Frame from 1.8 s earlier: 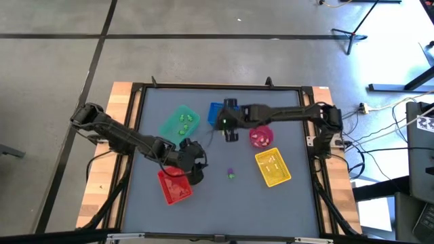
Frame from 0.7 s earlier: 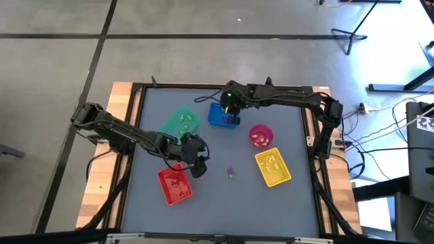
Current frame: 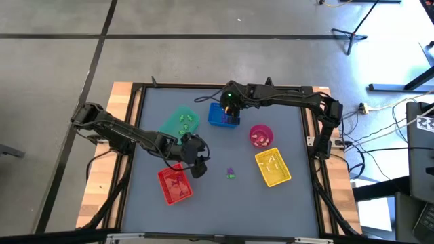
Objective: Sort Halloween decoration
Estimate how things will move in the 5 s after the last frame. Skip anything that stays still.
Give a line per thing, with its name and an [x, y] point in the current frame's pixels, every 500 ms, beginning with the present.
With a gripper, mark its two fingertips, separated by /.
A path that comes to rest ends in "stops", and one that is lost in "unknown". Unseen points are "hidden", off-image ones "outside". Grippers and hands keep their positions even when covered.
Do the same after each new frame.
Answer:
robot's left gripper: [206, 151]/[209, 158] [216, 154]/[218, 162] [226, 163]/[227, 171] [232, 163]/[233, 171] [233, 170]/[234, 178] [229, 174]/[229, 182] [228, 176]/[229, 183] [229, 175]/[229, 182] [229, 177]/[229, 180] stops
robot's right gripper: [226, 110]/[227, 102] [229, 115]/[230, 107] [241, 131]/[241, 122] [251, 145]/[251, 136] [256, 148]/[256, 140] [252, 149]/[252, 141] stops

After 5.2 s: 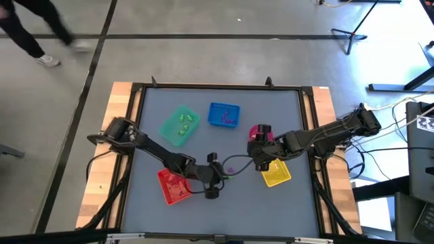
green toy decoration: [226, 178] [210, 156] [191, 134] hidden hidden hidden hidden hidden hidden hidden hidden
robot's left gripper: [229, 177]/[229, 178] [210, 159]/[210, 160] [187, 136]/[188, 137] [172, 129]/[173, 130] [177, 127]/[180, 132] [195, 125]/[198, 131] stops
robot's right gripper: [251, 149]/[251, 141] [249, 150]/[250, 142] [248, 150]/[249, 142] [248, 150]/[249, 142] [242, 153]/[243, 145] [235, 163]/[235, 155] [230, 169]/[230, 161] [229, 171]/[228, 164] [232, 166]/[232, 158] [235, 169]/[234, 162] [235, 171]/[235, 163]

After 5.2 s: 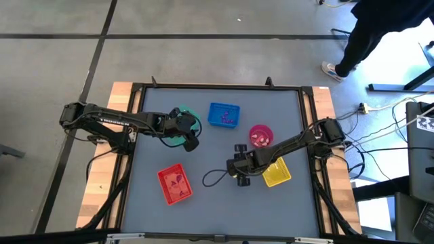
robot's right gripper: [236, 171]/[235, 164] [234, 170]/[233, 167] [233, 169]/[233, 169] [233, 169]/[233, 168] [228, 168]/[228, 168] [229, 144]/[229, 144] [231, 127]/[231, 127] [227, 118]/[227, 118] [225, 118]/[225, 116] [225, 120]/[226, 115] [223, 151]/[222, 147]

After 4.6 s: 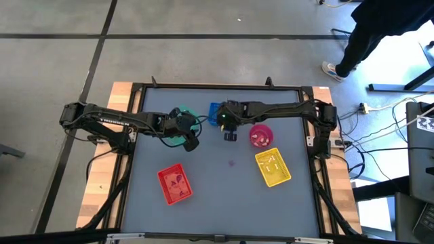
robot's left gripper: [195, 125]/[198, 131] [195, 125]/[198, 131] [196, 125]/[199, 130] [196, 125]/[199, 130] [196, 125]/[199, 130] [196, 125]/[199, 130] [196, 125]/[199, 130] [196, 125]/[199, 130] [196, 126]/[199, 132] [189, 127]/[192, 133] [179, 128]/[180, 135]
robot's right gripper: [224, 124]/[224, 120] [226, 157]/[225, 152] [231, 167]/[230, 163] [232, 161]/[230, 157] [233, 166]/[231, 159] [234, 166]/[232, 160] [233, 165]/[232, 162] [232, 164]/[232, 163] [232, 163]/[232, 163] [231, 157]/[231, 157] [230, 148]/[230, 148]

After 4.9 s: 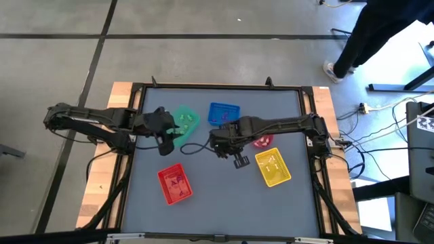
robot's left gripper: [181, 128]/[182, 135] [173, 127]/[174, 135] [171, 130]/[172, 137] [169, 129]/[169, 136] [168, 126]/[169, 133] [168, 125]/[169, 132] [168, 126]/[169, 133] [169, 135]/[169, 142] [169, 136]/[169, 143] [169, 130]/[170, 137] [169, 129]/[170, 135]
robot's right gripper: [229, 149]/[229, 149] [232, 137]/[232, 137] [219, 116]/[219, 116] [221, 112]/[221, 112] [220, 115]/[220, 115] [225, 115]/[225, 110] [230, 113]/[231, 108] [252, 125]/[253, 119] [271, 131]/[271, 125] [284, 129]/[285, 124] [274, 133]/[275, 128]

